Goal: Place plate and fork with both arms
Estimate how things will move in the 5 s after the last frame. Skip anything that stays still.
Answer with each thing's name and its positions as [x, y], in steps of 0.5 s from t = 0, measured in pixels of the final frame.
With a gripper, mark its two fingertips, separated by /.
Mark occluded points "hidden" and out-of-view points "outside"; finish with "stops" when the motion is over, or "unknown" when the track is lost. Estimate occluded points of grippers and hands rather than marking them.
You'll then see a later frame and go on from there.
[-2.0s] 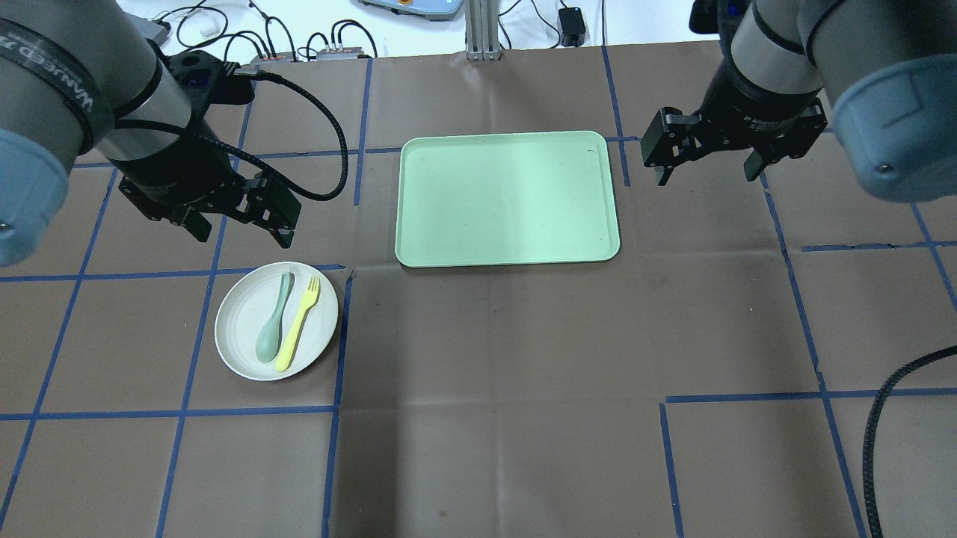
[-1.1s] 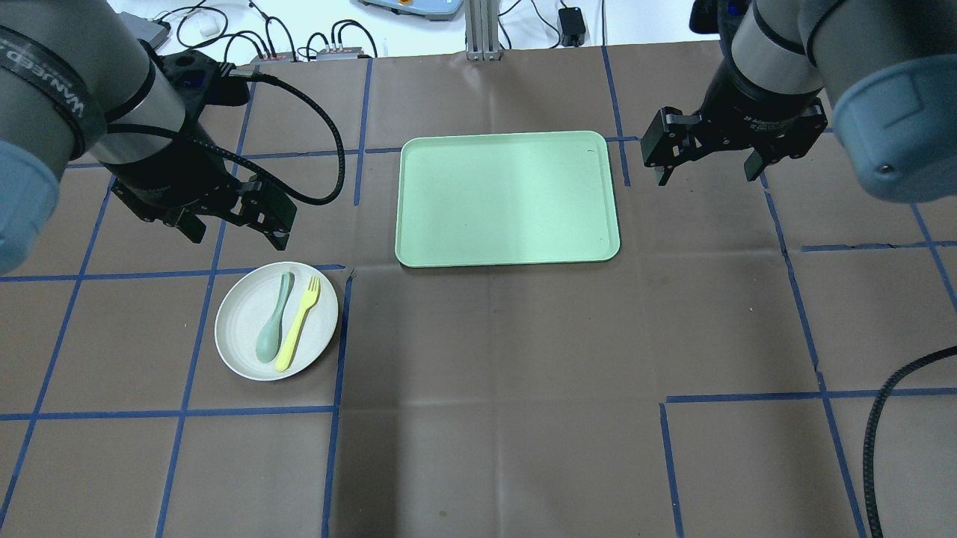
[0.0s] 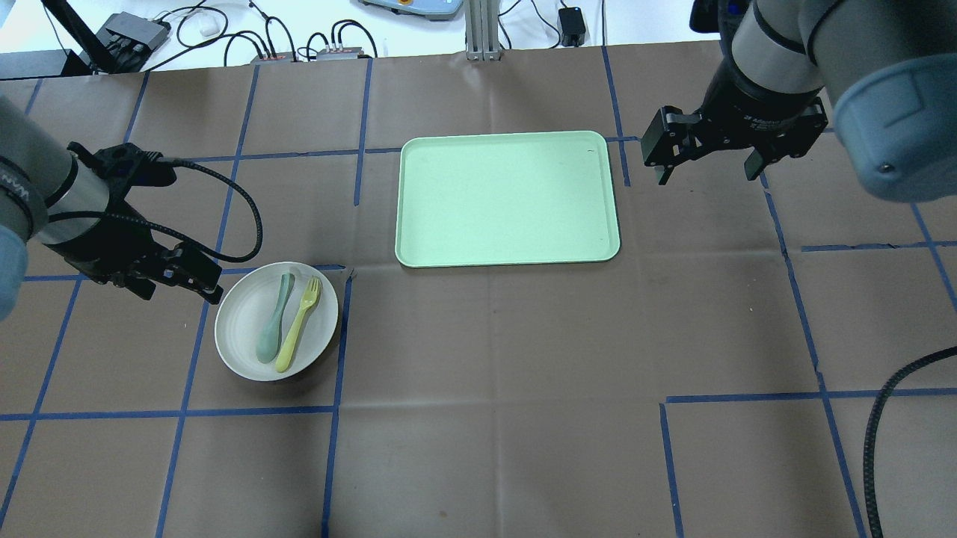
white round plate: [277, 321] [277, 321] [277, 321] [277, 321] [277, 321] [277, 321] [277, 321] [278, 319] [296, 298] [345, 259] [421, 209]
yellow plastic fork: [298, 323] [298, 323] [298, 323] [298, 323] [298, 323] [298, 323] [298, 323] [300, 319] [318, 297] [365, 259] [439, 210]
grey-green plastic spoon: [274, 320] [274, 320] [274, 320] [274, 320] [274, 320] [274, 320] [274, 320] [276, 317] [296, 299] [342, 261] [417, 211]
robot's left gripper: [157, 293]/[219, 297] [173, 309]/[226, 315] [182, 310]/[225, 315] [200, 306]/[237, 311] [207, 307]/[242, 309] [218, 308]/[243, 309] [227, 309]/[238, 310] [232, 309]/[233, 309] [245, 296]/[247, 296] [292, 256]/[293, 256] [369, 201]/[370, 201]

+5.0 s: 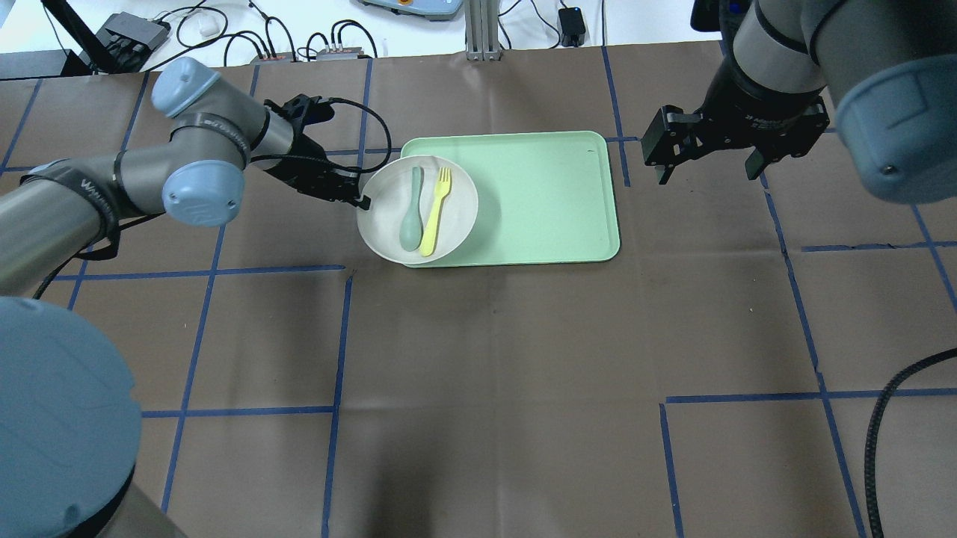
white round plate: [417, 211] [483, 191] [500, 187] stops
yellow plastic fork: [435, 211] [498, 194] [515, 190] stops
grey-green plastic spoon: [413, 212] [476, 194] [492, 189] stops
robot's left gripper: [363, 204]/[365, 204] [433, 181]/[435, 181] [448, 178]/[450, 178] [452, 177]/[453, 177] [452, 176]/[453, 176] [446, 177]/[458, 176] [408, 162]/[450, 160] [326, 182]/[386, 181] [243, 268]/[321, 268] [216, 257]/[295, 259] [222, 240]/[300, 241]
robot's right gripper: [665, 176]/[746, 172] [665, 175]/[746, 172] [665, 175]/[746, 172] [665, 175]/[746, 172] [665, 176]/[746, 172] [665, 176]/[746, 173] [665, 173]/[746, 170] [666, 166]/[749, 162] [646, 139]/[726, 134] [559, 120]/[630, 114] [527, 125]/[591, 124]

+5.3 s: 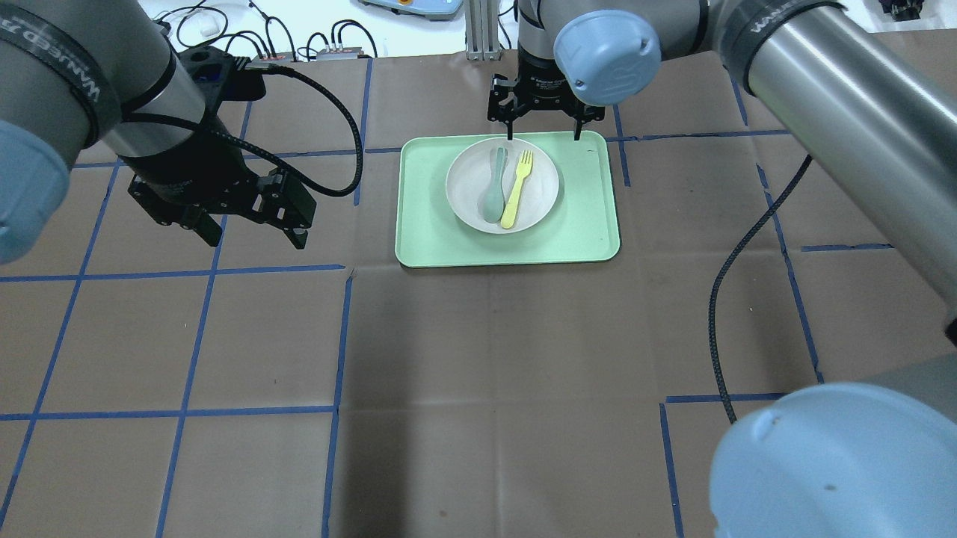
robot's right gripper: [516, 134]/[577, 134] [497, 155]/[549, 158] [497, 165]/[543, 168] [506, 174]/[535, 175] [509, 182]/[532, 183] [511, 182]/[534, 184] [514, 183]/[533, 185] [514, 185]/[532, 186] [518, 185]/[528, 186] [518, 182]/[526, 182] [518, 171]/[526, 171]

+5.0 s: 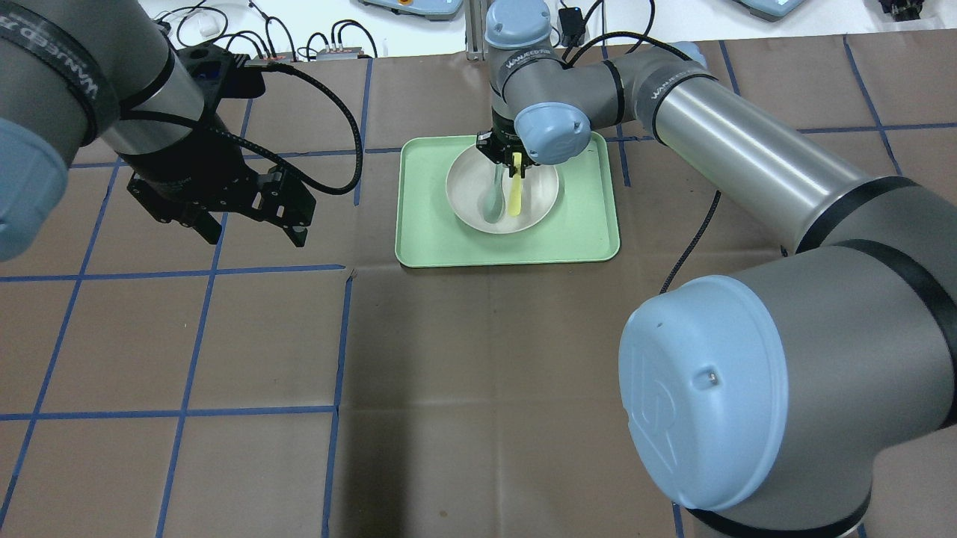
yellow plastic fork: [516, 176] [528, 167] [564, 172] [589, 186] [587, 197] stops
robot's right gripper: [517, 171]/[525, 172] [526, 161]/[534, 161] [565, 166]/[574, 166] [589, 182]/[597, 182] [586, 190]/[593, 190] [578, 182]/[604, 182] [578, 162]/[633, 159] [637, 150]/[702, 144] [676, 157]/[756, 153] [662, 182]/[744, 177] [659, 181]/[739, 176]

